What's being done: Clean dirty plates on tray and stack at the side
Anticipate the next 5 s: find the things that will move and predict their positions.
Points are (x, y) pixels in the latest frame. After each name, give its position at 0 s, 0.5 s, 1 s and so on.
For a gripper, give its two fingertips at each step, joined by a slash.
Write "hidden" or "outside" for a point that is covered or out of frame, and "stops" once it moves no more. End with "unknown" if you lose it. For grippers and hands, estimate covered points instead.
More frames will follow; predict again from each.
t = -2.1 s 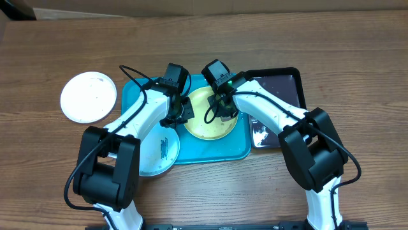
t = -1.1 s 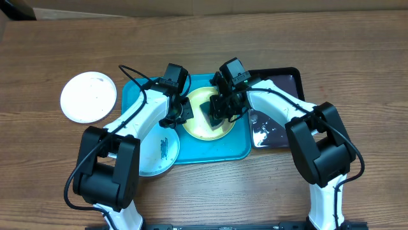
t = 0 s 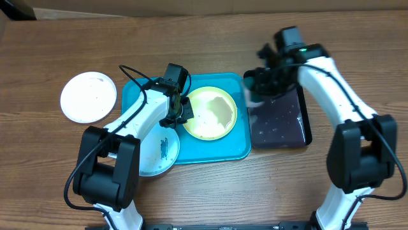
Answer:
yellow plate: (210, 113) (210, 113) (210, 113) (210, 113) (210, 113) (205, 111) (197, 97) (210, 84) (230, 85) (247, 87) (259, 87)
green sponge: (254, 92) (277, 102) stops
robot's left gripper: (181, 120)/(182, 119) (181, 120)/(183, 119) (180, 120)/(185, 119) (183, 120)/(183, 120) (183, 120)/(183, 120) (181, 121)/(181, 121) (168, 99)/(168, 99) (176, 84)/(176, 84) (206, 81)/(207, 81) (222, 82)/(222, 82) (230, 82)/(230, 82)
robot's right gripper: (254, 92)/(254, 92) (277, 102)/(278, 102) (275, 89)/(295, 91) (285, 82)/(314, 88) (285, 82)/(315, 88) (285, 82)/(315, 88) (285, 82)/(315, 88) (285, 82)/(314, 88) (285, 82)/(315, 88) (285, 82)/(315, 88) (286, 77)/(315, 84)

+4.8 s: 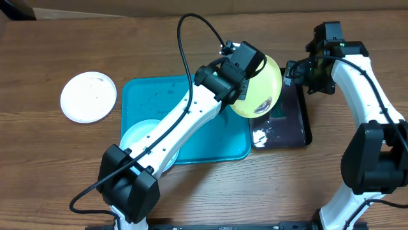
yellow plate: (255, 86) (265, 88) (276, 81) (287, 75) (300, 75) (302, 84) (296, 87) (259, 85) (215, 81) (168, 81) (115, 93)
robot's left gripper: (226, 80)/(226, 80) (235, 82)/(235, 82) (249, 72)/(249, 72) (269, 71)/(270, 71) (292, 66)/(292, 66) (301, 74)/(301, 75) (296, 76)/(296, 76) (261, 90)/(261, 90) (218, 78)/(218, 78) (134, 87)/(134, 87) (75, 108)/(75, 108)
robot's right gripper: (285, 82)/(314, 88) (321, 75)/(347, 90) (372, 86)/(393, 109) stops

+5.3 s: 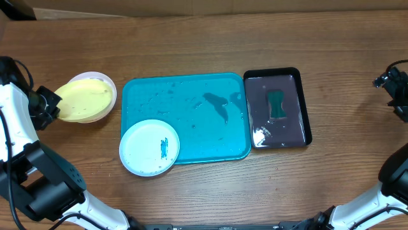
robot's left gripper: (57, 116)/(57, 116) (55, 111)/(55, 111) (70, 113)/(83, 92) (130, 116)/(130, 116) (176, 128)/(176, 128) (156, 128)/(156, 128) (134, 138)/(134, 138) (130, 158)/(137, 154) (115, 167)/(121, 162) (115, 167)/(121, 161) (118, 164)/(124, 158)

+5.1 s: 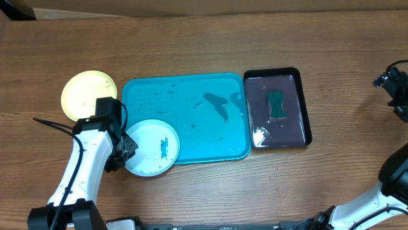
light blue stained plate: (149, 148) (149, 147) (149, 146) (152, 144) (163, 137) (179, 128) (185, 127) stops
robot's left gripper: (118, 164)/(125, 158) (121, 167)/(127, 162) (123, 166)/(126, 164) (125, 165)/(126, 165) (142, 157)/(142, 157) (160, 144)/(163, 141) (156, 131)/(170, 122) (144, 117)/(166, 110) (150, 119)/(155, 118) (153, 124)/(157, 123) (155, 127)/(160, 126)

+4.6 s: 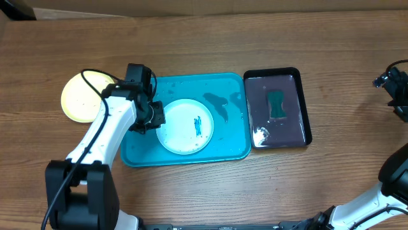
robot's left gripper: (153, 125)/(158, 124) (155, 129)/(160, 128) (159, 130)/(159, 130) (159, 131)/(163, 130) (158, 131)/(164, 130) (157, 132)/(165, 130) (158, 133)/(163, 131) (157, 137)/(164, 135) (160, 131)/(161, 131) stops
robot's right gripper: (374, 86)/(395, 110) (374, 86)/(395, 110) (374, 86)/(395, 110) (374, 86)/(395, 110) (374, 86)/(395, 110) (374, 86)/(395, 110) (374, 86)/(395, 110) (374, 86)/(395, 110) (374, 86)/(395, 110) (352, 80)/(361, 101) (282, 101)/(303, 107)

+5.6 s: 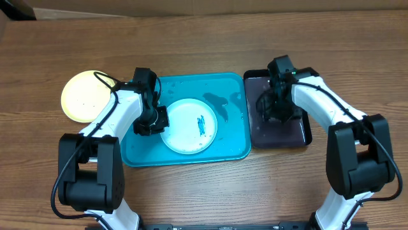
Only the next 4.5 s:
robot's right gripper: (270, 118)/(286, 117) (263, 113)/(288, 112) (267, 116)/(284, 115) (268, 117)/(281, 117) (267, 112)/(279, 111) (267, 106)/(276, 105) (264, 109)/(286, 107) (265, 116)/(280, 115) stops

